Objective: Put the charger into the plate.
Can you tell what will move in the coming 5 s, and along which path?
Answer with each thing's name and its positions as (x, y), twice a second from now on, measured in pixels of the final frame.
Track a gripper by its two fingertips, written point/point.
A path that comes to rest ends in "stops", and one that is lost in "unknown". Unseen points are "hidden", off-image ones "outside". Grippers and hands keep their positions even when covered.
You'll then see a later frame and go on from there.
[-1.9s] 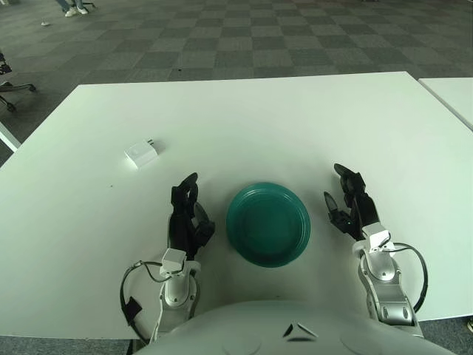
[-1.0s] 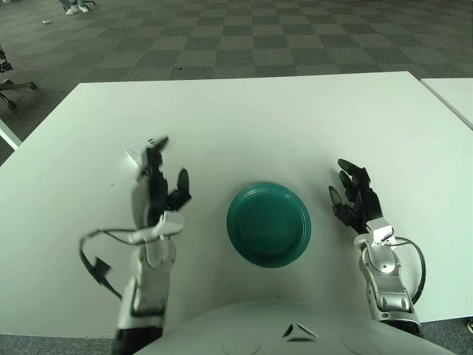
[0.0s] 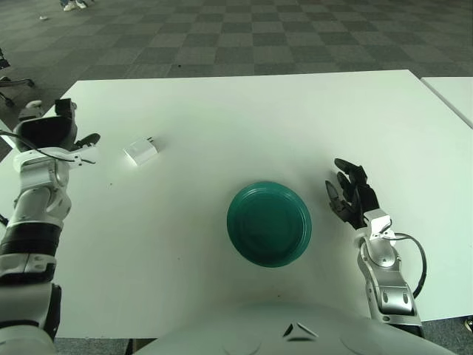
left gripper: (99, 135)/(75, 104) (114, 148)/(96, 121) (123, 149)/(108, 122) (129, 146)/(114, 122) (136, 144)/(120, 122) (140, 143)/(125, 122) (145, 144)/(130, 126) (148, 146)/(135, 129) (152, 151)/(139, 133) (155, 155)/(141, 138) (155, 156)/(142, 139)

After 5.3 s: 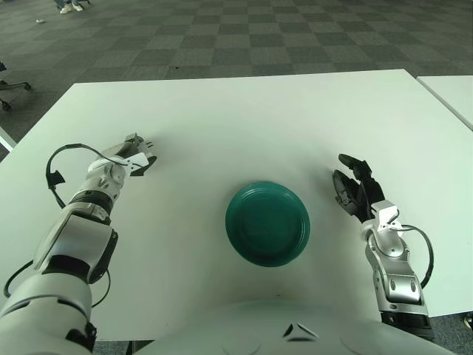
white charger: (139, 153) (138, 154) (136, 154) (133, 151) (132, 151) (133, 147) (154, 127) (210, 130) (261, 147) (283, 162) (292, 182)
left gripper: (156, 157)/(143, 140) (157, 159)/(143, 142) (153, 160)/(140, 144) (148, 162)/(138, 143) (146, 162)/(139, 143) (143, 159)/(141, 139) (159, 139)/(167, 117) (211, 143)/(225, 122) (258, 163)/(277, 146) (275, 180)/(301, 167) (281, 199)/(313, 193)
right gripper: (333, 175)/(339, 155) (333, 172)/(340, 154) (333, 170)/(340, 153) (347, 167)/(353, 153) (353, 166)/(359, 152) (357, 169)/(362, 154) (357, 173)/(361, 157) (348, 174)/(348, 159) (342, 175)/(338, 159) (342, 178)/(340, 160) (337, 179)/(337, 162)

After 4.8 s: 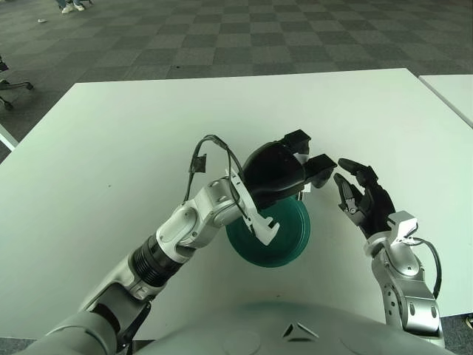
white charger: (296, 176) (286, 191) (272, 195) (271, 195) (270, 198) (263, 218) (258, 231) stops
left gripper: (285, 194)/(317, 186) (275, 207)/(306, 204) (261, 211)/(291, 206) (260, 211)/(291, 205) (259, 214)/(289, 207) (258, 238)/(281, 217) (269, 251)/(285, 224) (273, 248)/(293, 215) (263, 217)/(269, 173) (249, 179)/(236, 122) (196, 146)/(183, 134)
right gripper: (338, 179)/(338, 161) (335, 180)/(334, 162) (332, 180)/(332, 162) (331, 180)/(331, 162) (330, 179)/(330, 161) (330, 177)/(330, 160) (329, 175)/(331, 158) stops

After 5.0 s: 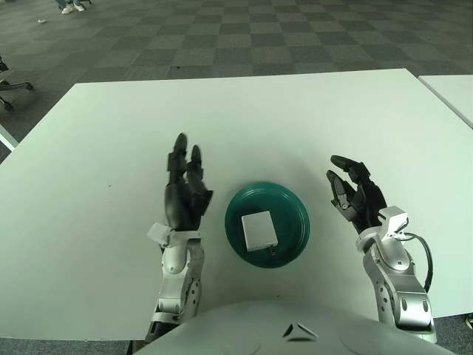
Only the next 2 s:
left gripper: (196, 146)/(183, 134) (177, 166)/(163, 158) (186, 200)/(180, 171) (183, 209)/(177, 179) (186, 212)/(181, 181)
right gripper: (328, 174)/(331, 158) (332, 174)/(334, 158) (336, 175)/(338, 159) (334, 179)/(334, 163) (326, 184)/(326, 165)

